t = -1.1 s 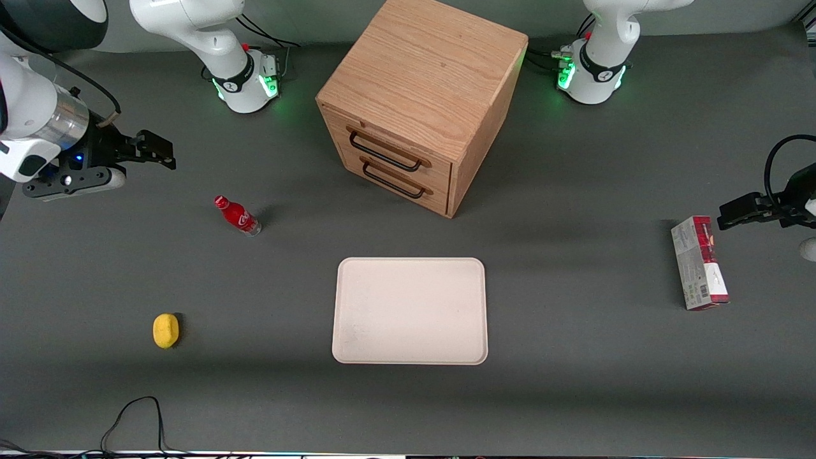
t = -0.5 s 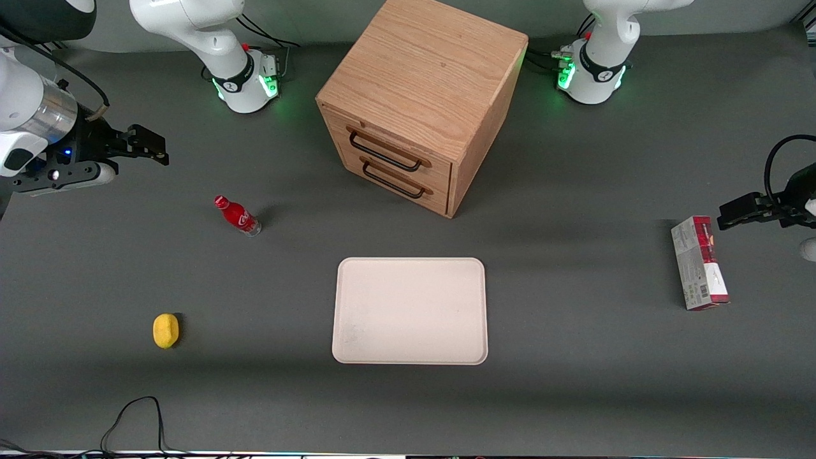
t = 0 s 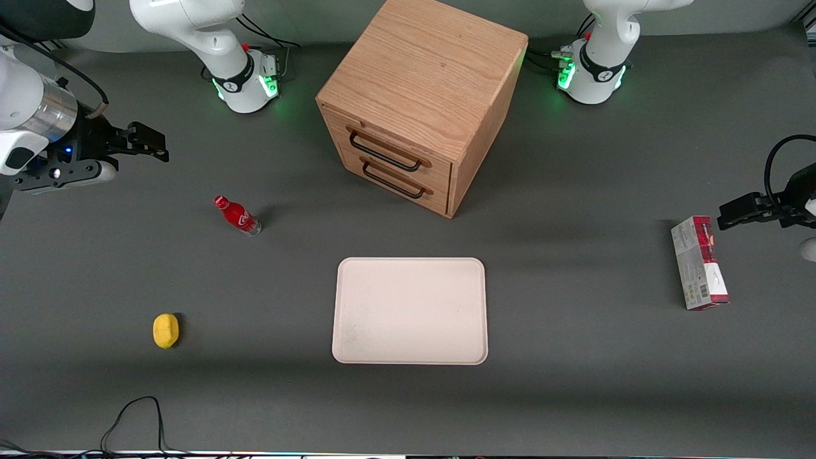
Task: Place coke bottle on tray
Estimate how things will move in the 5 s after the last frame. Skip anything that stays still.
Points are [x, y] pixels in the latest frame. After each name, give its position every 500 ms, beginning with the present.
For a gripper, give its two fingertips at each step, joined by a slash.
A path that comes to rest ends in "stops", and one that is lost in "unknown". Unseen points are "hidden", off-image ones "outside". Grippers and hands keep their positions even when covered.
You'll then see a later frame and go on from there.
red coke bottle: [238, 217] [238, 217] [238, 217] [238, 217] [238, 217] [238, 217] [238, 217] [238, 217] [237, 212] [193, 177] [167, 168]
gripper: [120, 167]/[166, 158] [108, 128]/[156, 117] [107, 97]/[153, 86] [154, 155]/[194, 146] [189, 190]/[225, 183] [201, 204]/[236, 197] [203, 207]/[238, 201] [215, 208]/[231, 205] [216, 204]/[228, 202] [155, 155]/[169, 153] [124, 153]/[140, 150]

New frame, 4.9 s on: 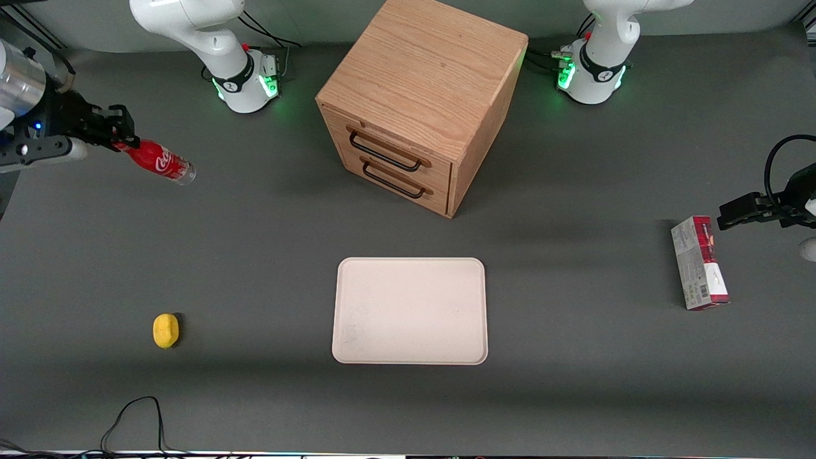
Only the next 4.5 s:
red coke bottle: [158, 159] [198, 199] [264, 255] [330, 312] [347, 326] stops
gripper: [122, 147]/[138, 144] [173, 195]/[190, 195] [297, 278]/[311, 281] [333, 313]/[345, 316] [332, 316]/[345, 319] [325, 315]/[351, 322] [318, 313]/[356, 323] [276, 277]/[318, 285] [163, 200]/[208, 195] [123, 155]/[167, 144]

